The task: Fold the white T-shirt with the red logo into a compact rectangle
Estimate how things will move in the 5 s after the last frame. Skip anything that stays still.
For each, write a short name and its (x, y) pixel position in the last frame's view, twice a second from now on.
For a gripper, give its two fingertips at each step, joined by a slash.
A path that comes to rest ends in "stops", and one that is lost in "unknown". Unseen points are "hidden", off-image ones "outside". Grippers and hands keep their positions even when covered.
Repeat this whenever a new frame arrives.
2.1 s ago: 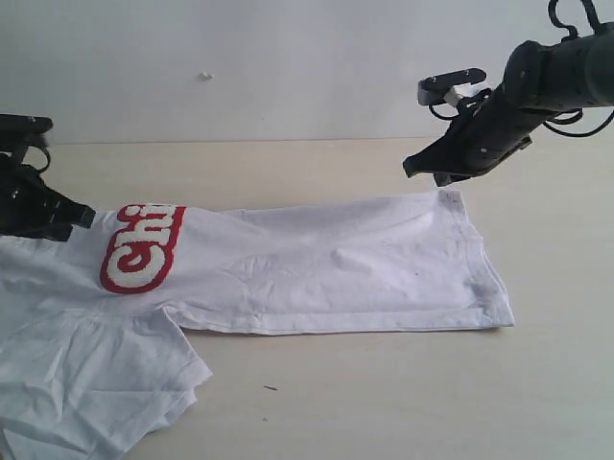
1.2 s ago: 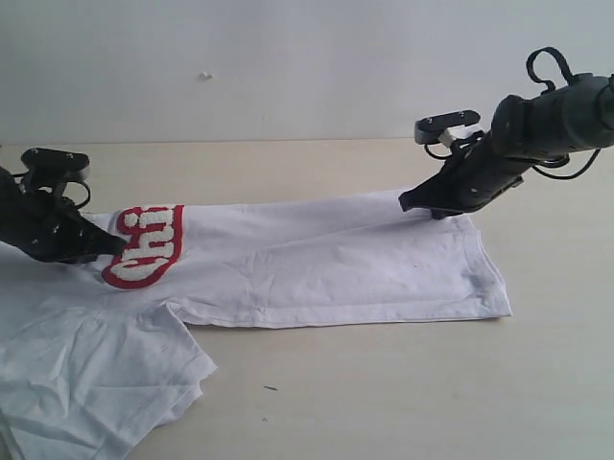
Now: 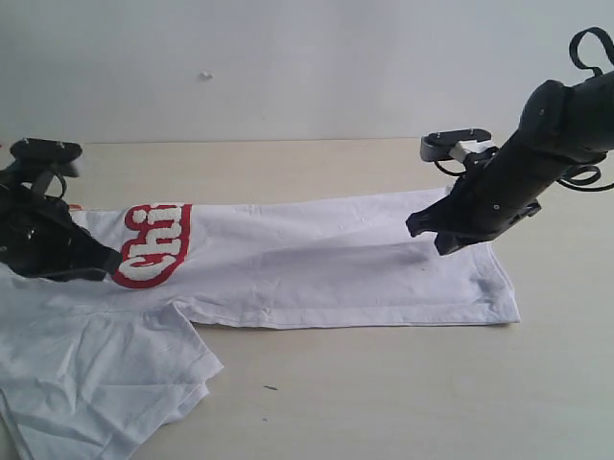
white T-shirt with red logo: (213, 296) (213, 296) (213, 298) (213, 300) (213, 301) (214, 300) (221, 295) (258, 274) stops
robot's left gripper: (102, 271)/(103, 271) (109, 380)/(110, 380) (81, 416)/(82, 416) (93, 382)/(94, 382) (169, 395)/(193, 433) (149, 412)/outside (124, 382)/(125, 388) (192, 236)/(189, 241) (123, 218)/(119, 258) (38, 306)/(55, 326) outside
robot's right gripper: (441, 250)/(441, 250) (448, 260)/(449, 259) (451, 267)/(452, 267) (452, 266)/(453, 266) (449, 251)/(450, 251) (443, 248)/(443, 248) (443, 248)/(443, 248) (443, 247)/(443, 247) (443, 241)/(443, 241) (442, 241)/(442, 241) (434, 239)/(434, 239)

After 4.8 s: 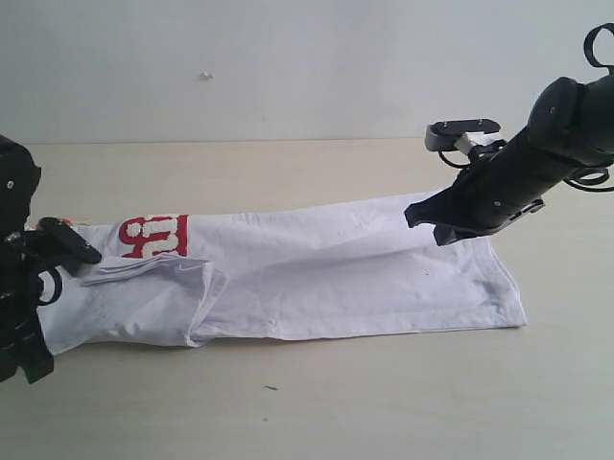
robot's left gripper: outside/(7, 380) (61, 274)/(75, 288) (141, 297)/(142, 297) (158, 238)/(159, 239) (137, 201)/(137, 201) (50, 214)/(51, 214) outside outside/(10, 262) outside outside/(2, 227) outside
robot's right gripper: (438, 240)/(438, 240) (433, 235)/(434, 235) (438, 172)/(439, 172) (438, 173)/(438, 173) (444, 138)/(444, 138) (463, 118)/(463, 118) (502, 128)/(502, 128) (492, 150)/(493, 150) (500, 101)/(500, 101) (499, 101)/(499, 101) (500, 119)/(500, 119)

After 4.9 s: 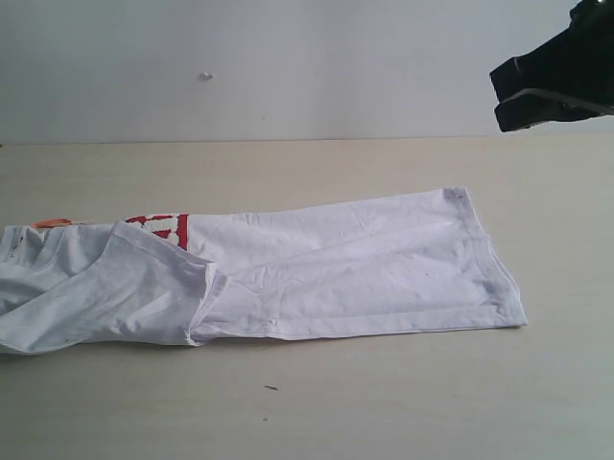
white T-shirt with red logo: (261, 275) (261, 275) (261, 275) (261, 275) (261, 274) (272, 247) (355, 261) (356, 274) (356, 282) stops
robot's left gripper: outside outside outside/(13, 264) (6, 296)/(31, 278) (29, 268)/(34, 264) (114, 147)/(120, 143) (335, 160)/(342, 158) (335, 199)/(379, 195) (90, 189)/(128, 190) (65, 210)/(104, 209) (70, 200)/(108, 198)
robot's right gripper: (501, 119)/(501, 119) (495, 115)/(496, 115) (494, 109)/(494, 109) (494, 108)/(494, 108) (489, 106)/(489, 106) (487, 97)/(487, 97) (505, 65)/(506, 65) (510, 63)/(528, 62) (446, 234)/(479, 232) (413, 258)/(442, 257) (405, 266)/(433, 266)

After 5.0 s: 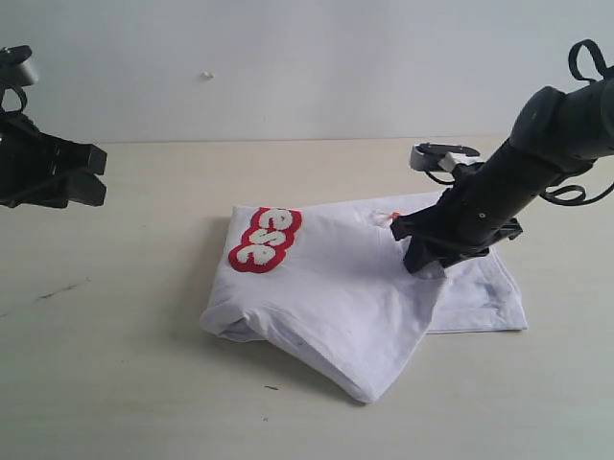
white T-shirt with red logo: (356, 282) (355, 279) (429, 250) (494, 240) (507, 240) (508, 241) (499, 249) (484, 261) (465, 258) (379, 274) (334, 286)
robot's left gripper: (70, 200)/(108, 198) (73, 199)/(111, 196) (74, 198)/(112, 195) (74, 196)/(112, 192) (76, 195)/(114, 191) (78, 202)/(116, 198) (81, 207)/(118, 203) (86, 204)/(123, 198) (90, 201)/(127, 196) (101, 192)/(137, 186) (107, 196)/(142, 190)
robot's right gripper: (405, 266)/(433, 266) (406, 257)/(409, 256) (497, 145)/(501, 143) (596, 166)/(600, 163) (604, 168)/outside (523, 174)/(537, 169) (446, 279)/(446, 278) (417, 269)/(417, 269) (440, 257)/(450, 254) (307, 284)/(316, 283) (291, 216)/(321, 210)

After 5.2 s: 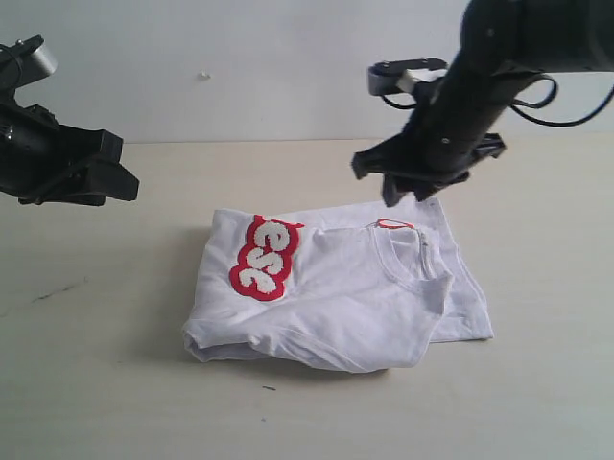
white T-shirt with red logo: (334, 286) (334, 286) (334, 286) (334, 286) (381, 244) (421, 235) (456, 237) (454, 240) (449, 249) (423, 255) (371, 271)
robot's left gripper: (107, 197)/(142, 191) (108, 197)/(142, 191) (108, 197)/(142, 192) (108, 197)/(142, 192) (109, 196)/(143, 190) (110, 196)/(144, 190) (110, 196)/(144, 190) (112, 201)/(146, 195) (115, 204)/(149, 197) (119, 191)/(134, 189) (102, 167)/(103, 167)
robot's right gripper: (373, 201)/(406, 196) (419, 225)/(450, 225) (410, 257)/(439, 257) (412, 263)/(415, 263) (421, 159)/(424, 158) (501, 146)/(504, 144) (547, 159)/(580, 139) (395, 265)/(396, 265) (416, 231)/(416, 231) (436, 266)/(436, 266) (322, 303)/(322, 303)

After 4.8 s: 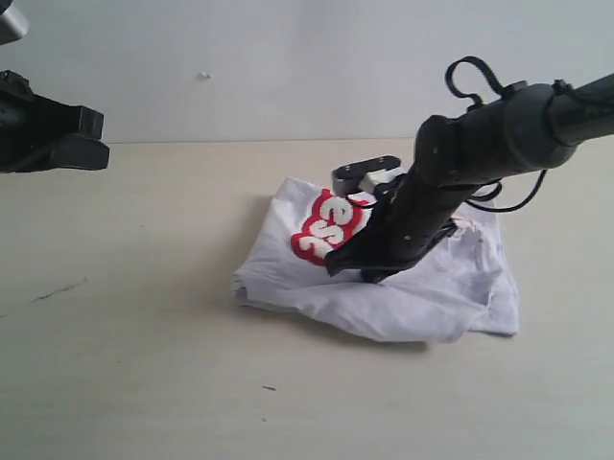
white T-shirt with red logo: (386, 264) (348, 283) (326, 295) (311, 305) (292, 319) (286, 324) stops
robot's left gripper: (108, 159)/(109, 159) (159, 217)/(160, 217) (228, 284)/(229, 284) (217, 335)/(218, 335) (178, 341)/(179, 341) (153, 249)/(154, 249) (84, 186)/(85, 186) outside outside stops
robot's right gripper: (367, 282)/(368, 282) (300, 295)/(301, 295) (407, 225)/(408, 225) (406, 237)/(406, 237) (406, 226)/(407, 226) (401, 243)/(427, 239) (434, 232)/(435, 232) (470, 174)/(471, 174) (579, 54)/(579, 54) outside outside

